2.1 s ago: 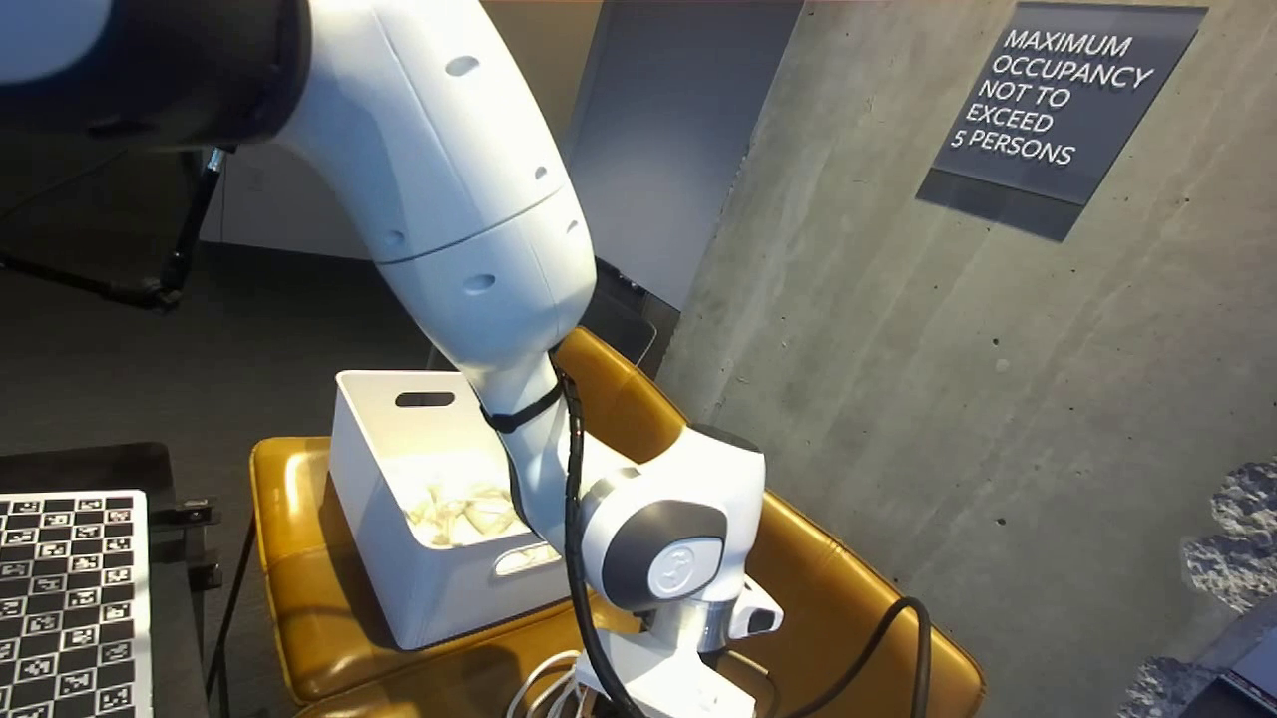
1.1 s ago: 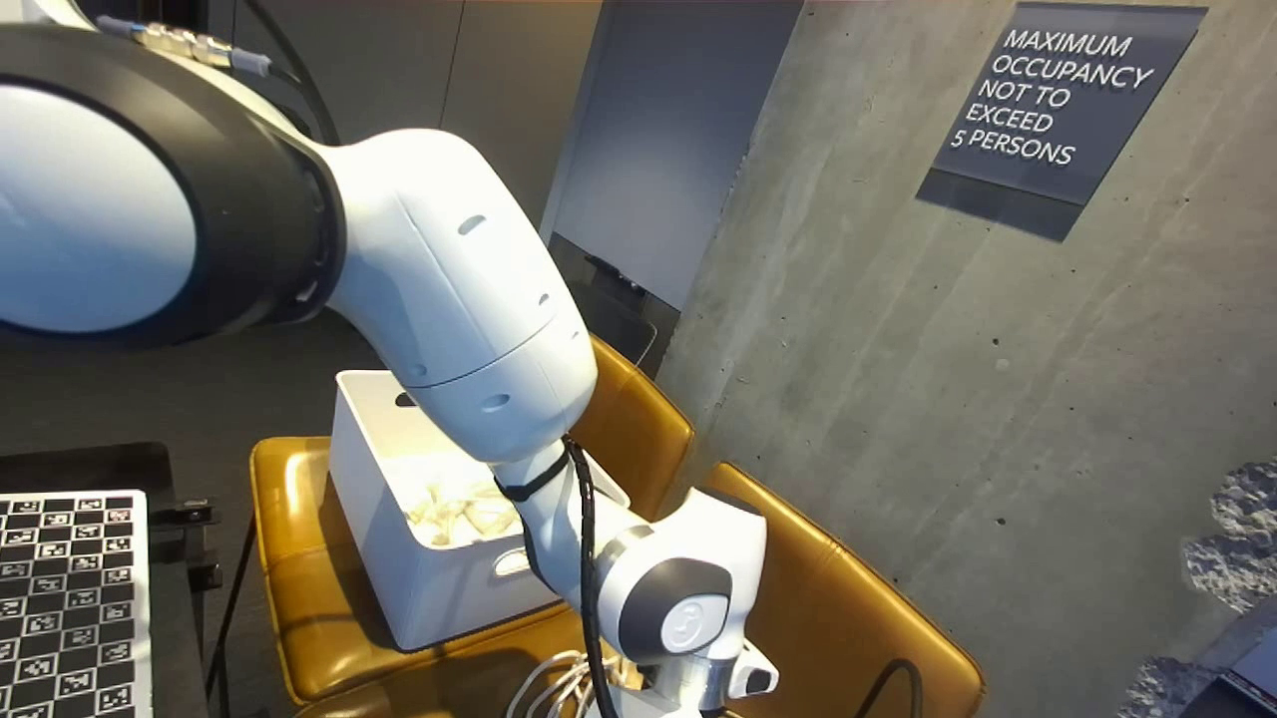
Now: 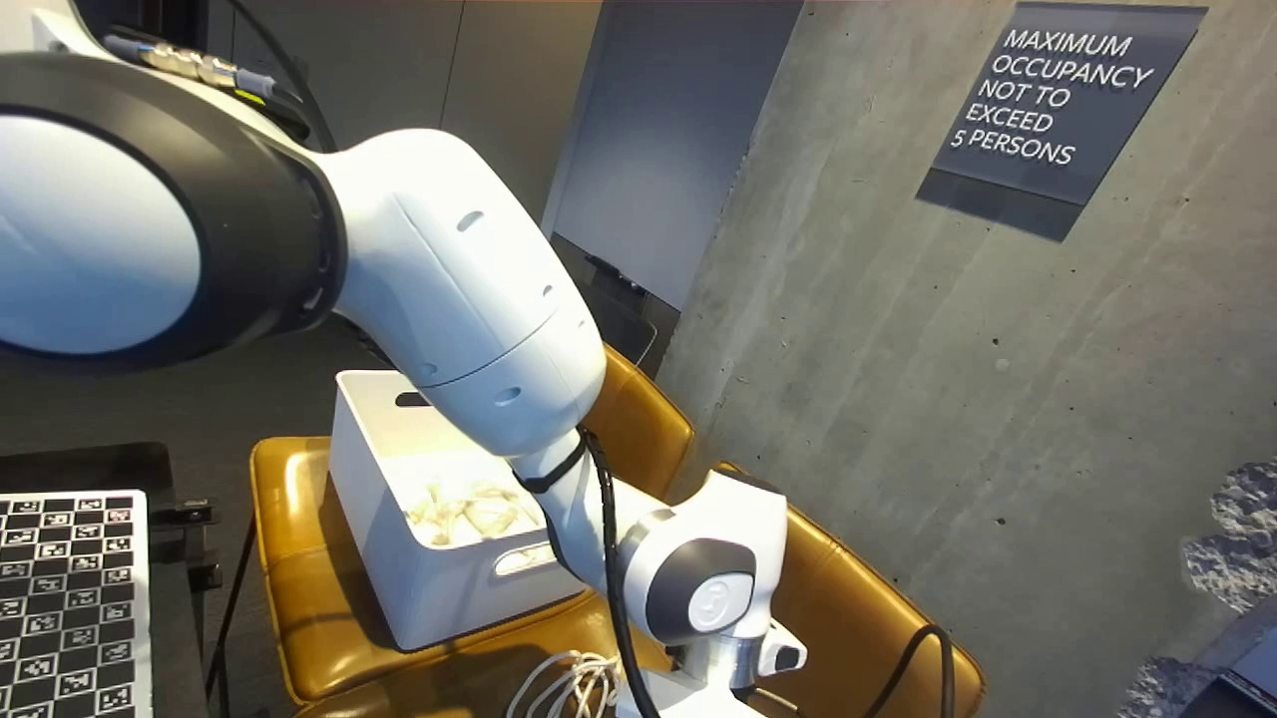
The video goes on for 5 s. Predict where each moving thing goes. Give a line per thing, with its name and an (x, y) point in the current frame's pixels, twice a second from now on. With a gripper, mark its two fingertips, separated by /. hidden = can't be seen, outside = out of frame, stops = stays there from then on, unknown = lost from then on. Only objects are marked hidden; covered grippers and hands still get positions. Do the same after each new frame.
small white cord bundle: hidden hidden hidden hidden hidden hidden hidden (726, 598) (713, 456) (564, 333) (476, 341)
gripper: outside outside outside outside outside outside outside (734, 615)/(731, 614) (727, 434)/(724, 433) (576, 293)/(573, 292) (473, 296)/(470, 295)

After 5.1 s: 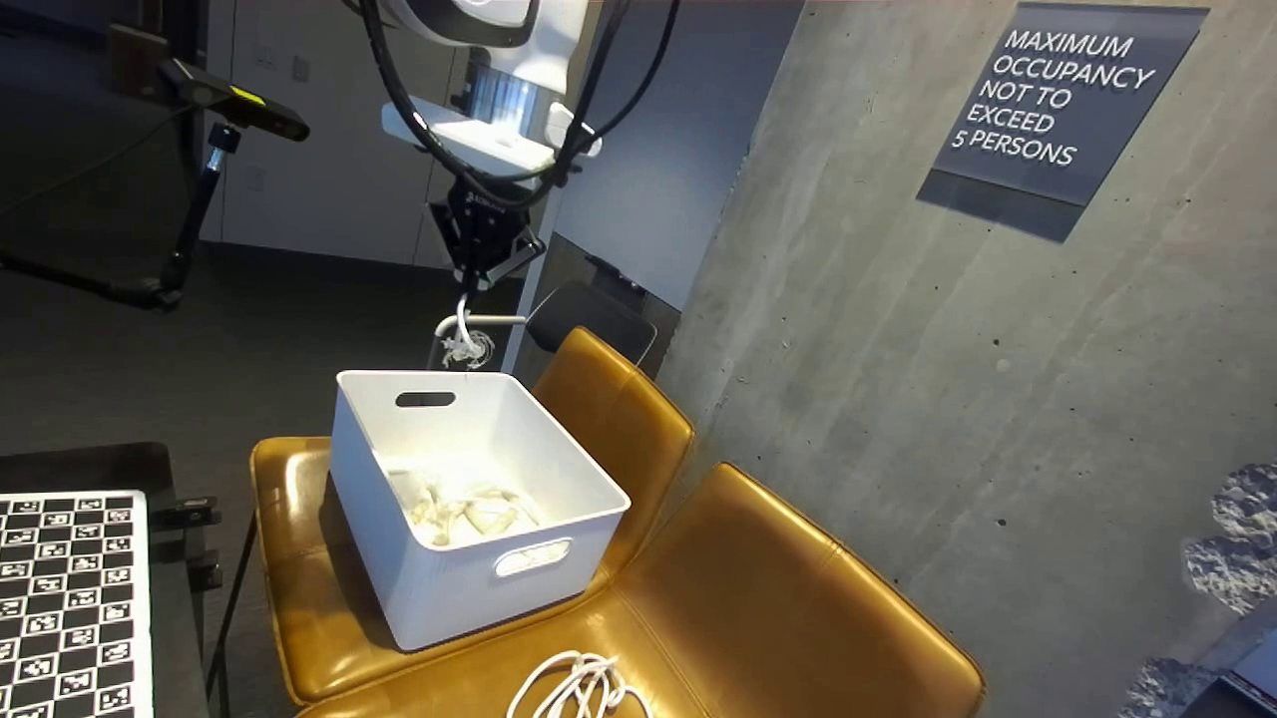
small white cord bundle: (465, 343) (435, 502) (433, 517) stops
long white cable: (577, 694) (577, 694) (577, 694) (577, 694) (577, 694) (577, 694) (577, 694) hidden hidden hidden (646, 708)
gripper: (472, 307)/(469, 306) (487, 372)/(450, 358) (557, 464)/(480, 432) (626, 581)/(541, 538) (652, 638)/(571, 594) (642, 681)/(574, 631) outside/(568, 681) outside outside outside outside

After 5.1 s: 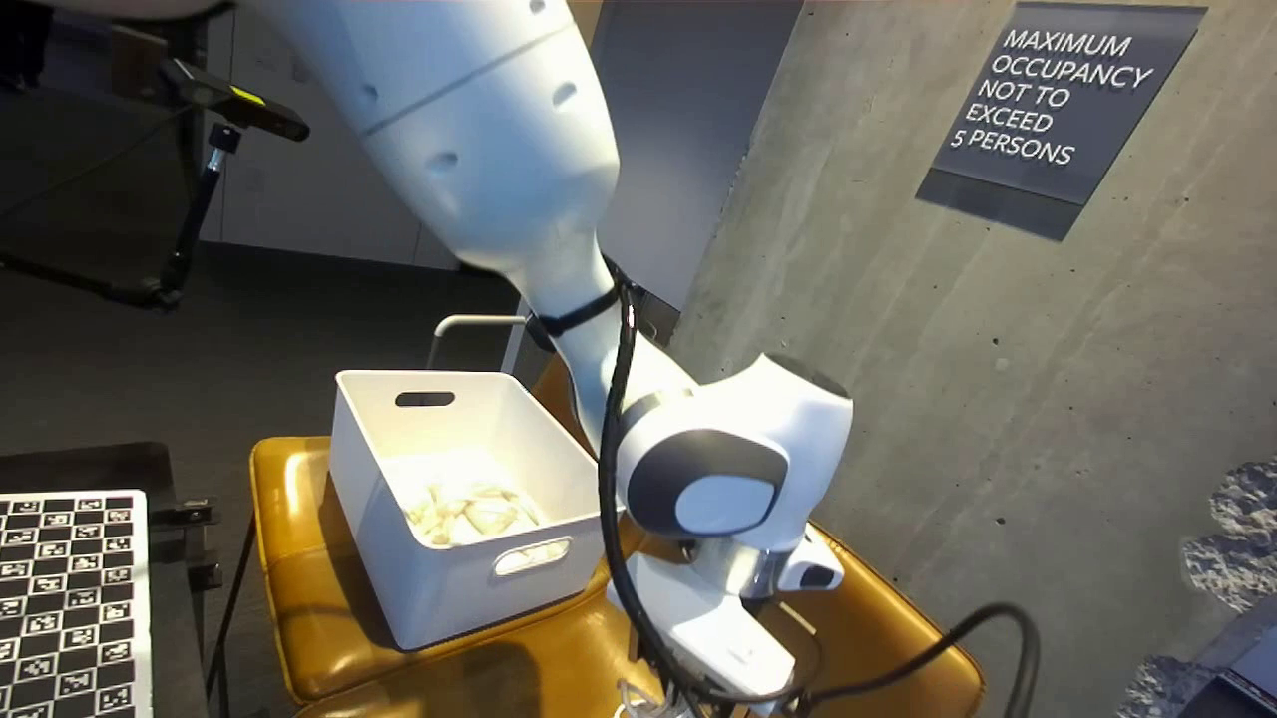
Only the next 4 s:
long white cable: (646, 708) (643, 534) (567, 377) (443, 237) (422, 229) (476, 270) (502, 294) (467, 450) (462, 499)
gripper: (671, 714)/(671, 714) (660, 510)/(660, 510) (584, 333)/(584, 333) (456, 201)/(456, 201) (433, 207)/(433, 207) (497, 247)/(497, 247) (521, 267)/(521, 267) (534, 286)/(514, 282) (548, 290)/(496, 279)

